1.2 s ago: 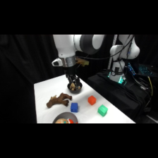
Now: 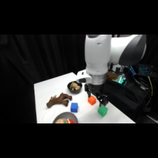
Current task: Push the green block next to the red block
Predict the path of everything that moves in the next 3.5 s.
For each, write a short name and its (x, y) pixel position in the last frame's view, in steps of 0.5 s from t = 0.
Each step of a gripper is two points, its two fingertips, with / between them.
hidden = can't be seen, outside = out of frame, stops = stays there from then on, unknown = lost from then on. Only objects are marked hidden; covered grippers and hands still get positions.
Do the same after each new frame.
green block: (103, 110) (103, 110) (103, 110) (103, 110) (102, 110) (98, 107) (93, 103) (91, 101)
red block: (92, 100) (92, 100) (92, 100) (92, 100) (92, 100) (91, 100) (90, 99) (88, 97)
black robot gripper: (89, 97)/(100, 106) (99, 104)/(112, 114) (106, 109)/(119, 120) (106, 112)/(119, 123) (106, 114)/(119, 125) (100, 111)/(111, 121) (93, 105)/(101, 113) (92, 101)/(100, 109)

